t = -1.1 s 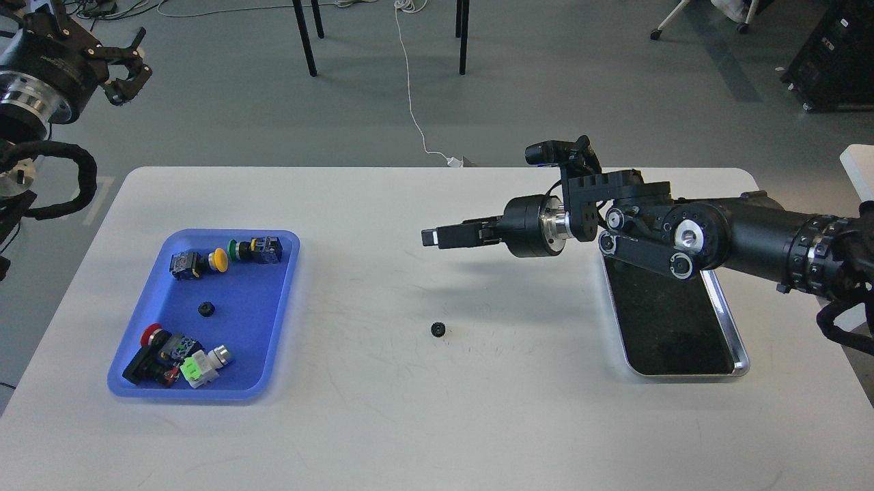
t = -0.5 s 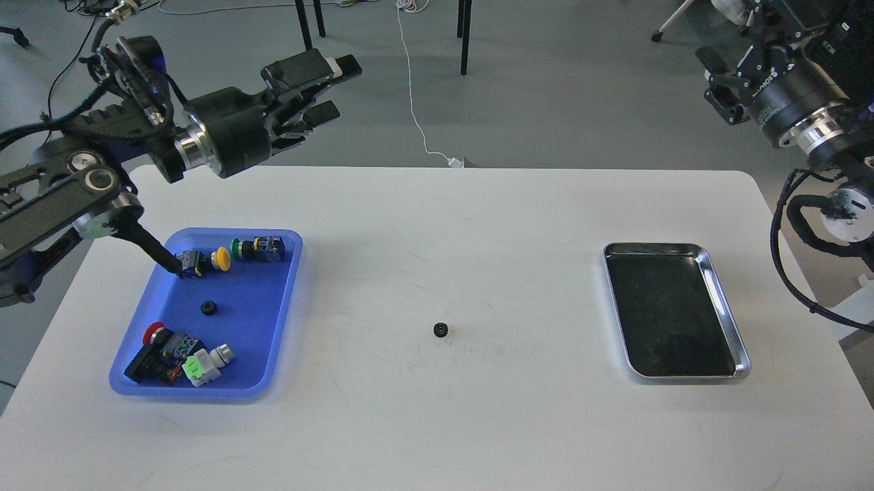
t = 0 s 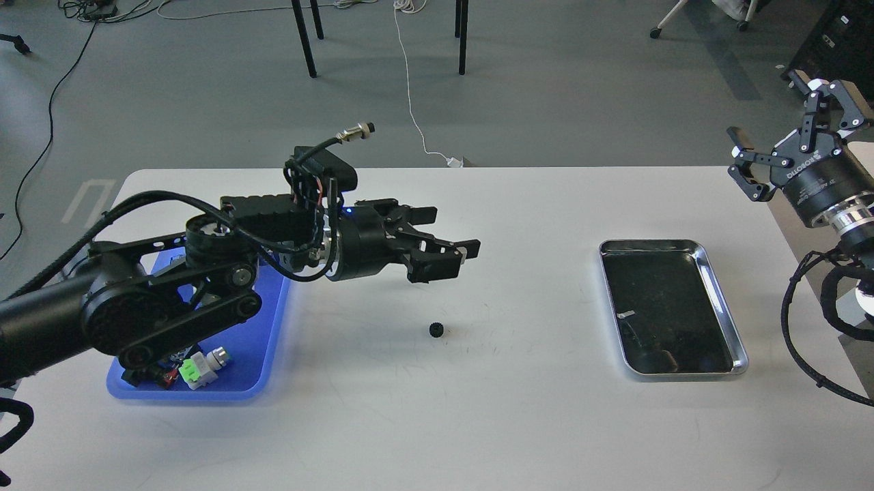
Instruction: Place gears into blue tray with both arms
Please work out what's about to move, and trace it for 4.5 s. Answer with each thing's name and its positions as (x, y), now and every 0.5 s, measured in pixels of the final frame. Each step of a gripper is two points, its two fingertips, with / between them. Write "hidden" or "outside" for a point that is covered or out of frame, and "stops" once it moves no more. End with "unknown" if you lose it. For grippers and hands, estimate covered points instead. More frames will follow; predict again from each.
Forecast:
small black gear: (438, 329) (438, 329) (438, 329) (438, 329) hidden hidden hidden (254, 307) stops
robot's left gripper: (477, 251)/(438, 222) (456, 332)/(438, 301) (449, 334)/(435, 314) (440, 326)/(438, 322) (310, 256)/(305, 251) (243, 284)/(236, 279) (263, 303)/(234, 282) (231, 110)/(204, 137) outside/(141, 55) (94, 5)/(164, 55)
robot's right gripper: (793, 79)/(735, 130) (806, 105)/(746, 151) (808, 102)/(747, 149) (808, 101)/(747, 148) (823, 93)/(760, 141) (826, 78)/(761, 127) (829, 76)/(763, 126) (859, 40)/(784, 91) outside/(757, 40) (753, 5)/(683, 48)

